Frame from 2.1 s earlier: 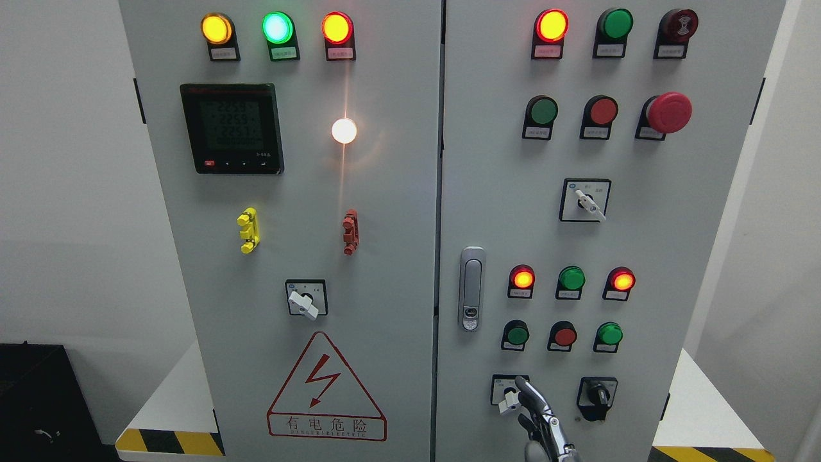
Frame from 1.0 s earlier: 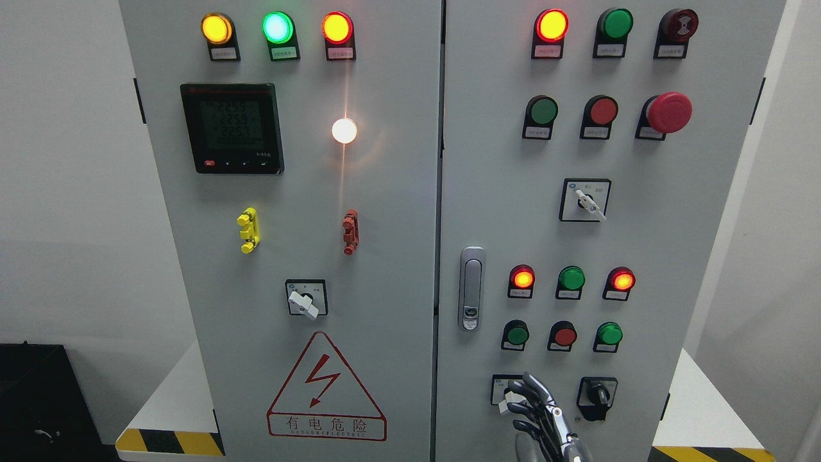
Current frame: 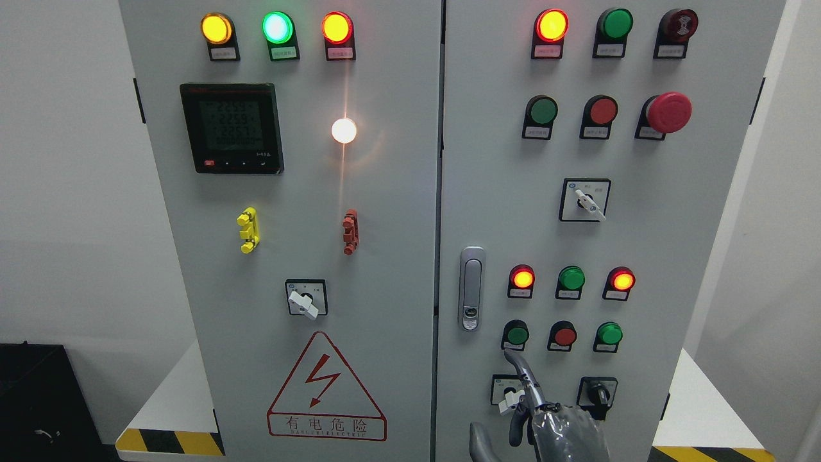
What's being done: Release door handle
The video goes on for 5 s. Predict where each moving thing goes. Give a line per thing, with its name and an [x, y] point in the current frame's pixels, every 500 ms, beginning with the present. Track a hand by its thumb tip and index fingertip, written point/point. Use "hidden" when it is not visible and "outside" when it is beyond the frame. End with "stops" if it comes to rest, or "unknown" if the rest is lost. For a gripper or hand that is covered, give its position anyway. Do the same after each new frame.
five-fingered robot hand: [475, 425]/[505, 352] [460, 410]/[489, 337] [451, 400]/[479, 328] [444, 391]/[470, 321] [443, 385]/[468, 316] stops

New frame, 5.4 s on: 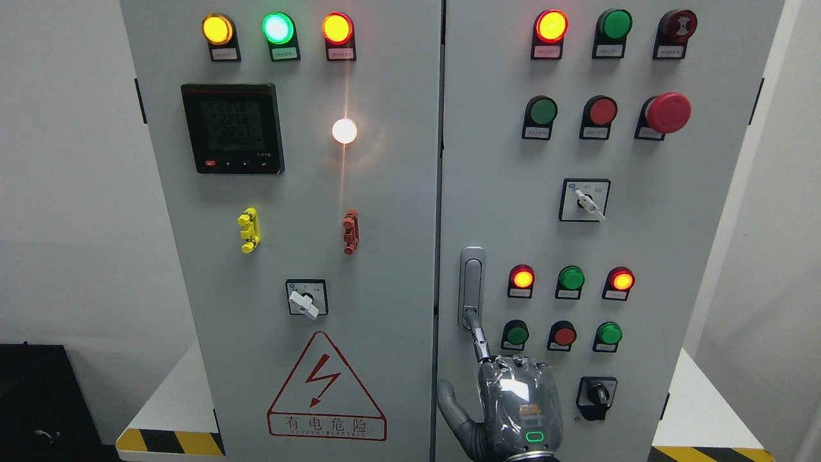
five-fingered robot hand: [443, 382]/[468, 312] [443, 382]/[468, 312] [443, 385]/[468, 313] [441, 386]/[468, 316] [440, 393]/[468, 320] [440, 391]/[468, 320] [442, 391]/[469, 320] [444, 388]/[472, 319] [447, 389]/[473, 324] [449, 388]/[479, 337] [451, 385]/[491, 353]

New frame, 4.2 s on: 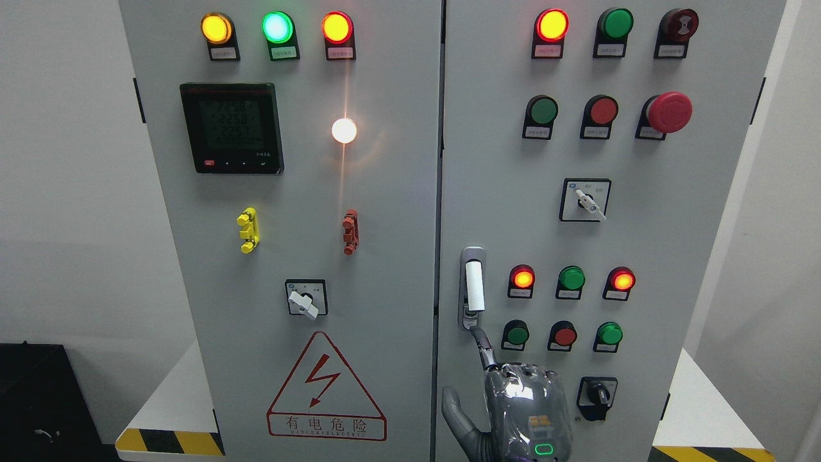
five-fingered robot hand: [448, 390]/[472, 327] [450, 387]/[484, 344] [452, 383]/[495, 360] [449, 362]/[496, 343] [445, 336]/[493, 318] [443, 317]/[491, 299] [444, 307]/[490, 289] [450, 302]/[492, 284] [454, 301]/[493, 283] stops

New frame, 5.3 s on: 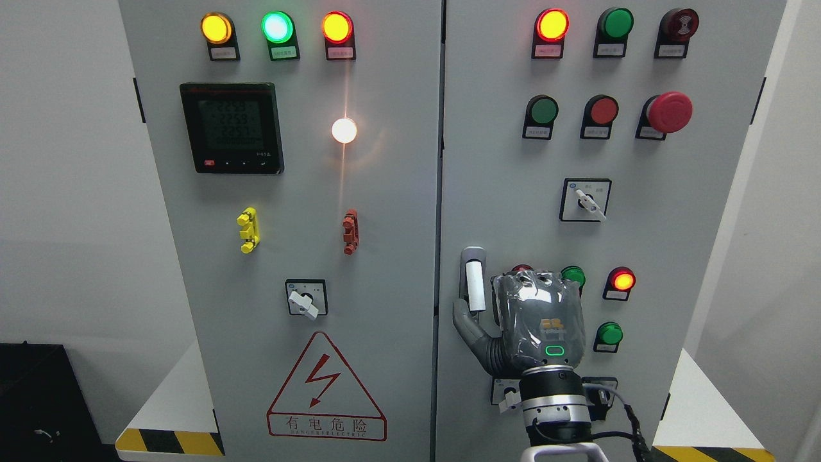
five-fingered robot hand: [459, 302]/[495, 284] [460, 300]/[495, 285] [463, 300]/[498, 285] [466, 299]/[500, 285] [471, 298]/[505, 284] [474, 298]/[507, 284] [477, 298]/[511, 284] [480, 298]/[515, 284] [483, 297]/[519, 283] [486, 296]/[524, 282] [490, 294]/[528, 280]

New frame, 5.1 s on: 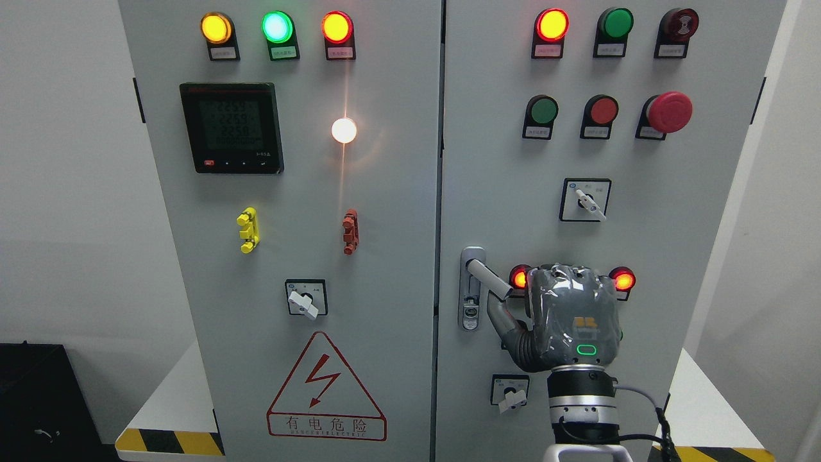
five-fingered robot hand: [491, 294]/[529, 280] [494, 291]/[530, 278] [495, 290]/[531, 278] [497, 288]/[532, 277] [499, 285]/[534, 276] [499, 285]/[534, 276] [499, 286]/[534, 277] [500, 298]/[534, 289] [502, 320]/[536, 306] [512, 334]/[544, 314] [531, 336]/[558, 304]

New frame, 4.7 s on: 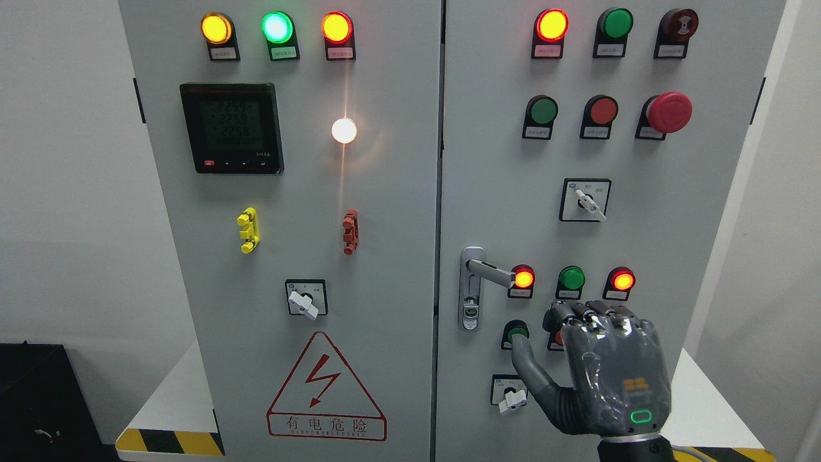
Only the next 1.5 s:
five-fingered robot hand: [518, 338]/[549, 317] [539, 335]/[564, 295] [550, 334]/[579, 282] [559, 334]/[590, 272]

